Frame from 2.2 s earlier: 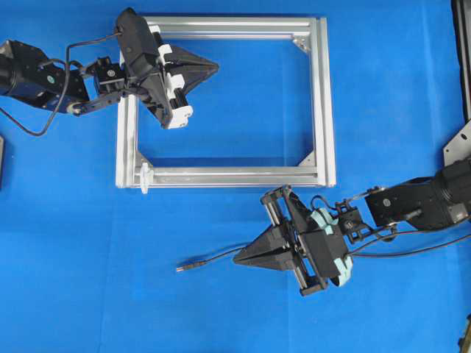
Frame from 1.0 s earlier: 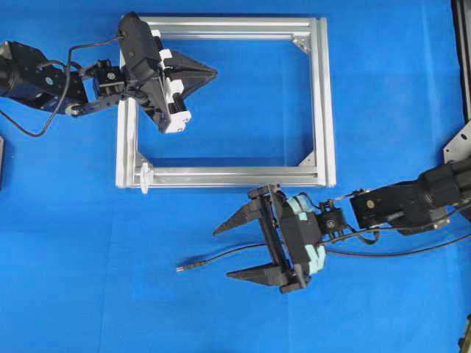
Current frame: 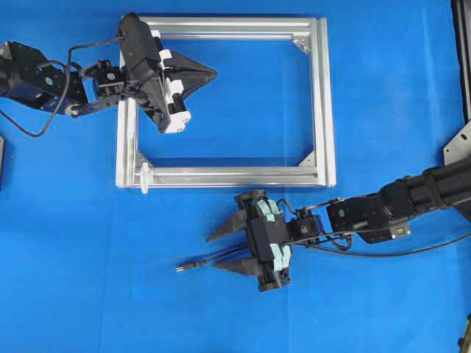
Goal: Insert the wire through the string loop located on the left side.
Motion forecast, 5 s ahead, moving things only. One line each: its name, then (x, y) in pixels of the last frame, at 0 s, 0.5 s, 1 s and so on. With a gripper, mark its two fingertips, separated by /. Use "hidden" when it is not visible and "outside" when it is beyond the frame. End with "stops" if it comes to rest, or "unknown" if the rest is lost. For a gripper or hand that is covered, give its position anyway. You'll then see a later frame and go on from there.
black wire with plug: (325, 251) (323, 251) (322, 249) (322, 249) (322, 249) (322, 248) (322, 247) (324, 209) (321, 203) (317, 200) (310, 204)
robot's right gripper: (212, 267)/(208, 245) (211, 257)/(210, 256) (210, 258)/(210, 257) (213, 258)/(213, 257) (214, 258)/(214, 257) (214, 258)/(214, 257) (214, 254)/(213, 253) (219, 189)/(219, 188) (221, 171)/(221, 170) (201, 175)/(201, 174) (185, 177)/(185, 176)

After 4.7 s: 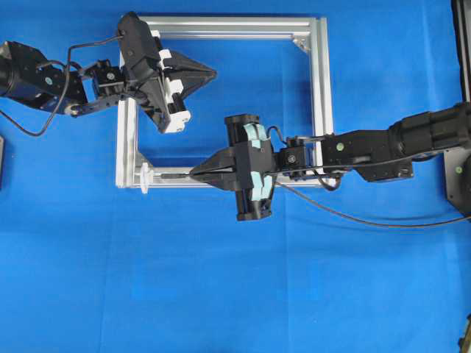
black wire with plug: (313, 202) (308, 205) (308, 205) (308, 205) (308, 205) (308, 205) (299, 203) (292, 202) (290, 203) stops
robot's left gripper: (213, 74)/(215, 77) (213, 74)/(214, 77) (213, 74)/(215, 77) (213, 74)/(214, 77) (213, 74)/(215, 77) (213, 74)/(215, 77) (214, 74)/(215, 77) (213, 74)/(214, 77) (213, 74)/(214, 77) (180, 63)/(182, 66) (131, 72)/(132, 75)
robot's right gripper: (192, 176)/(192, 175) (183, 177)/(183, 176) (183, 176)/(183, 175) (183, 176)/(183, 175) (183, 176)/(183, 175) (183, 176)/(183, 175) (174, 176)/(174, 175) (147, 174)/(147, 173) stops

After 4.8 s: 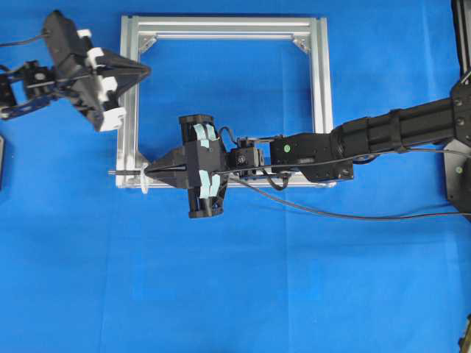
robot's left gripper: (145, 70)/(146, 73) (114, 72)/(116, 75) (120, 131)/(120, 134) (114, 165)/(113, 169) (114, 162)/(112, 173) (116, 144)/(110, 194) (123, 148)/(119, 196) (127, 148)/(124, 195) (127, 148)/(124, 195) (127, 156)/(124, 186) (126, 168)/(126, 175)

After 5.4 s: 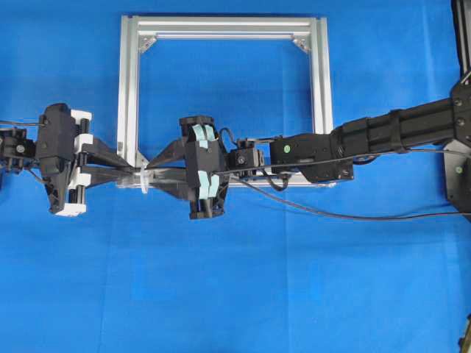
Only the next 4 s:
black wire with plug: (288, 204) (282, 205) (269, 210) (259, 212) (250, 210) (246, 209) (249, 210) stops
robot's left gripper: (126, 168)/(125, 175) (118, 168)/(118, 175) (86, 166)/(85, 174) (58, 163)/(57, 171) (33, 159)/(31, 167) (37, 157)/(35, 165) (39, 146)/(33, 176) (41, 136)/(31, 187) unknown
robot's right gripper: (147, 187)/(147, 162) (153, 202)/(152, 154) (157, 203)/(157, 156) (157, 203)/(157, 156) (157, 203)/(156, 156) stops

